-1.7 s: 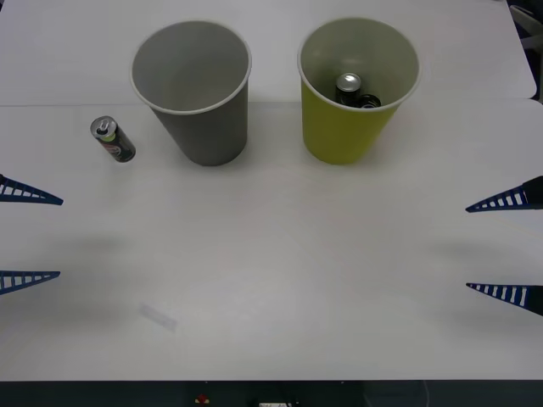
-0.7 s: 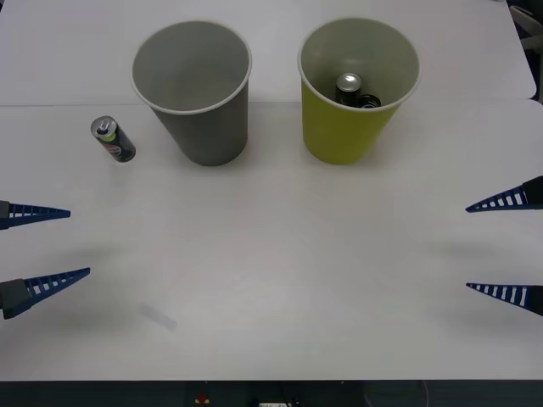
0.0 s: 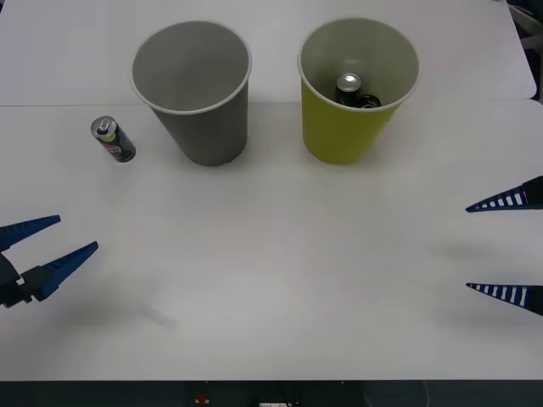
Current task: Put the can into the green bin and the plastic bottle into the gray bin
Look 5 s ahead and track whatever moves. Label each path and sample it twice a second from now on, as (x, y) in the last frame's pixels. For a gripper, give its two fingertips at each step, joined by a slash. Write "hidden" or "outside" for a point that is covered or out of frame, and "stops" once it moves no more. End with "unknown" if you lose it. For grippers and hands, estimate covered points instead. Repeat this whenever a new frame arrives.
black soda can: (113, 139) (113, 139) (113, 139) (113, 139) (113, 139) (113, 139) (113, 139) (112, 139) (111, 139) (109, 138) (94, 148)
robot's left gripper: (93, 248)/(58, 222) (84, 230)/(41, 222) (90, 222)/(51, 226) (93, 208)/(52, 211) (102, 182)/(60, 185) (118, 156)/(78, 161) (131, 139)/(91, 144) (137, 132)/(100, 138) (122, 134)/(115, 135) (119, 132)/(116, 133) (103, 141)/(101, 141)

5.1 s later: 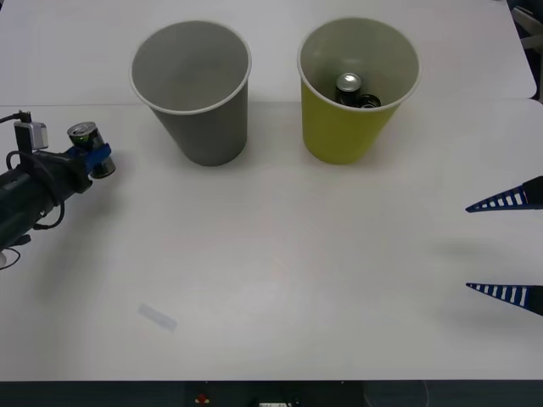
black soda can: (92, 150) (56, 178) (25, 203) (55, 163) (85, 123) (170, 96) (255, 70) (304, 53) (352, 37) (369, 42) (363, 62)
robot's left gripper: (102, 144)/(99, 144) (70, 175)/(68, 174) (44, 202)/(43, 200) (46, 175)/(45, 173) (101, 128)/(100, 126) (184, 105)/(183, 102) (268, 72)/(266, 69) (340, 38)/(337, 36) (369, 28)/(366, 26) (385, 31)/(382, 29) (387, 39)/(375, 30)

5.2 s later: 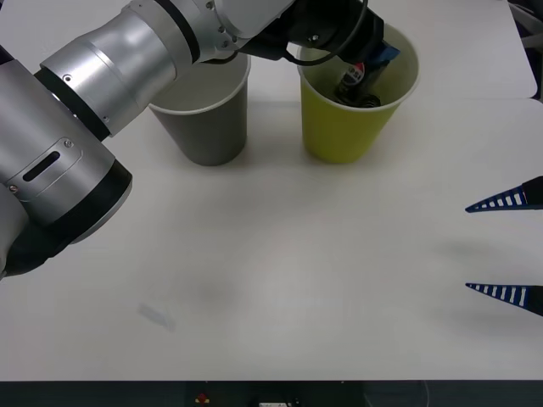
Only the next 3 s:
black soda can: (361, 70) (386, 86) stops
robot's left gripper: (394, 45)/(369, 24) (403, 39)/(360, 4) (366, 37)/outside (289, 82)/(258, 34) (191, 135)/(176, 81) (118, 192)/(109, 136) (79, 247)/(75, 187)

